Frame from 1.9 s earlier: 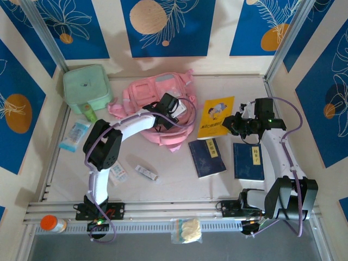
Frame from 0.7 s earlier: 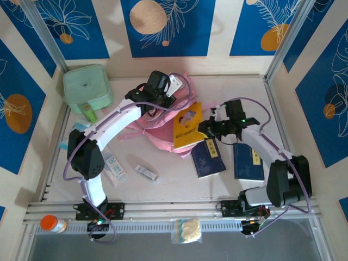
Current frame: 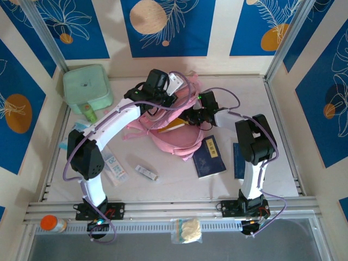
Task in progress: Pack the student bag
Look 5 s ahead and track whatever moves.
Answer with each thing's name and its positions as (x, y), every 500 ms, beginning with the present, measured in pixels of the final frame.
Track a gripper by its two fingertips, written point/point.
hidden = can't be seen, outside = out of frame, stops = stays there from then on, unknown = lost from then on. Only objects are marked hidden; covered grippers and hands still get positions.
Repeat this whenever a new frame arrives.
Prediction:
pink backpack: (168, 115) (168, 115) (168, 114) (164, 115) (159, 115) stops
yellow picture book: (171, 113) (170, 110) (169, 107) (166, 105) hidden hidden hidden hidden hidden hidden hidden
robot's left gripper: (173, 95)/(174, 95) (173, 96)/(173, 96) (172, 97)/(172, 98) (164, 96)/(164, 97) (152, 108)/(161, 113) (180, 153)/(190, 153) (187, 160)/(196, 158) (187, 159)/(195, 157) stops
robot's right gripper: (178, 117)/(181, 119) (186, 127)/(192, 129) (185, 124)/(185, 124) (183, 122)/(185, 122) (202, 135)/(211, 138) (214, 151)/(226, 159) (214, 153)/(227, 161) (208, 153)/(221, 162) (203, 157)/(216, 165) (203, 155)/(215, 161) (207, 157)/(215, 160)

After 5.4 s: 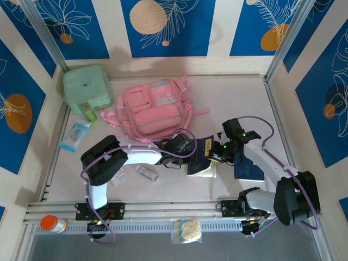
pink backpack: (157, 114) (157, 114) (157, 114) (157, 114) (157, 114) (157, 114) (157, 114) (157, 114) (157, 114) (157, 115) (161, 121)
navy book with yellow label: (201, 156) (201, 144) (191, 127) (182, 120) (183, 120) (187, 118) (199, 120) (208, 123) (214, 126) (209, 128) (178, 128)
robot's left gripper: (187, 159)/(193, 158) (183, 146)/(193, 145) (170, 130)/(179, 125) (176, 124)/(179, 122) (179, 121)/(180, 121) (180, 121)/(181, 120) (171, 125)/(176, 124) (168, 134)/(175, 140) (173, 136)/(175, 138) (173, 123)/(173, 123) (171, 106)/(171, 106)
robot's right gripper: (210, 158)/(212, 159) (213, 149)/(213, 149) (200, 132)/(200, 132) (195, 127)/(195, 127) (194, 125)/(202, 133) (193, 125)/(195, 128) (202, 126)/(203, 127) (220, 131)/(221, 132) (222, 133)/(222, 134) (216, 135)/(217, 136) (185, 134)/(186, 135)

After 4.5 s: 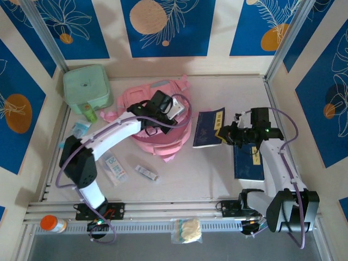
pink backpack: (157, 115) (161, 121) (161, 121) (161, 121) (161, 121) (159, 121) stops
navy book with yellow label: (209, 128) (178, 128) (173, 123) (168, 119) (165, 115) hidden hidden hidden hidden hidden hidden
blue book with yellow label: (249, 162) (249, 162) (249, 162) (249, 162) (249, 162) (249, 162) (249, 162) (248, 162) (245, 161) (241, 159) (236, 158)
robot's left gripper: (173, 124)/(173, 124) (171, 106)/(171, 106) (167, 101)/(167, 101) (167, 102)/(167, 102) (165, 104)/(165, 104) (163, 117)/(163, 117) (171, 131)/(179, 135) (192, 144)/(201, 147) (194, 150)/(203, 151) (199, 153)/(207, 154) (205, 153)/(215, 154)
robot's right gripper: (217, 135)/(217, 136) (185, 134)/(186, 135) (172, 121)/(176, 124) (173, 136)/(174, 136) (173, 124)/(173, 124) (194, 124)/(199, 126) (236, 128)/(244, 137) (256, 147)/(263, 163) (242, 148)/(249, 165) (246, 142)/(253, 160) (243, 147)/(250, 163)

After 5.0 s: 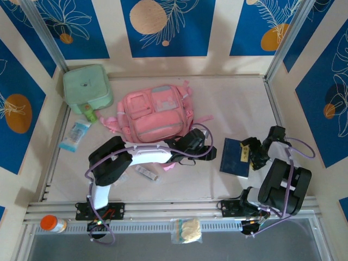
blue book with yellow label: (236, 158) (219, 153) (219, 153) (218, 152) (218, 150) (215, 147) (196, 137) (185, 130) (180, 125) (181, 119) (178, 119)
robot's left gripper: (205, 153)/(215, 154) (199, 149)/(208, 150) (202, 148)/(207, 149) (202, 149)/(207, 150) (202, 149)/(207, 150) (198, 148)/(206, 149) (169, 128)/(179, 128) (169, 131)/(174, 131) (173, 129)/(173, 129) (173, 123)/(174, 122) (171, 124)/(172, 124)
robot's right gripper: (242, 147)/(250, 163) (226, 147)/(235, 162) (222, 152)/(230, 163) (220, 151)/(228, 162) (223, 149)/(225, 152) (224, 146)/(225, 147) (209, 135)/(210, 136) (193, 131)/(194, 132) (189, 129)/(194, 130) (186, 129)/(191, 134) (187, 132)/(188, 132)

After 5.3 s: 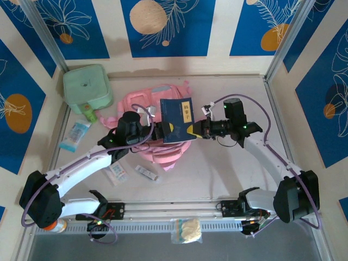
blue book with yellow label: (178, 121) (199, 120) (208, 122) (210, 124) (212, 123) (212, 124) (198, 125) (183, 127) (168, 122) (165, 119) (163, 116)
robot's left gripper: (168, 128)/(172, 127) (153, 133)/(163, 137) (161, 131)/(170, 138) (174, 142)/(180, 150) (175, 143)/(179, 149) (177, 144)/(180, 146) (177, 135)/(177, 135) (173, 106)/(173, 106) (171, 104)/(171, 105) stops
robot's right gripper: (188, 131)/(189, 131) (207, 130)/(207, 131) (215, 132)/(216, 132) (216, 134)/(217, 134) (217, 134)/(218, 134) (217, 134)/(218, 134) (217, 134)/(218, 135) (203, 141)/(204, 141) (174, 128)/(174, 128) (180, 128)/(184, 130) (177, 136)/(177, 136)

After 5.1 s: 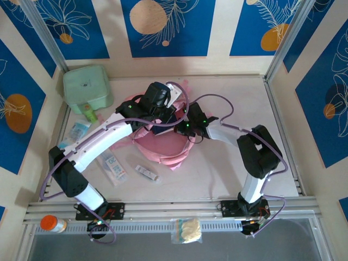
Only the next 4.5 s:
pink backpack: (160, 123) (159, 122) (158, 121) (158, 121) (160, 121) (169, 118) (178, 115) (185, 114) stops
robot's left gripper: (169, 105)/(169, 105) (171, 108)/(172, 109) (142, 118)/(153, 122) (116, 135)/(125, 130) (125, 137)/(130, 131) (138, 133)/(139, 132) (160, 132)/(160, 132) (168, 133)/(168, 133) stops
robot's right gripper: (177, 129)/(177, 129) (184, 128)/(184, 128) (191, 138)/(193, 138) (168, 148)/(169, 148) (171, 147)/(172, 147) (180, 140)/(182, 140) (189, 134)/(196, 134) (176, 151)/(183, 150) (174, 143)/(181, 143) (178, 143)/(179, 143)

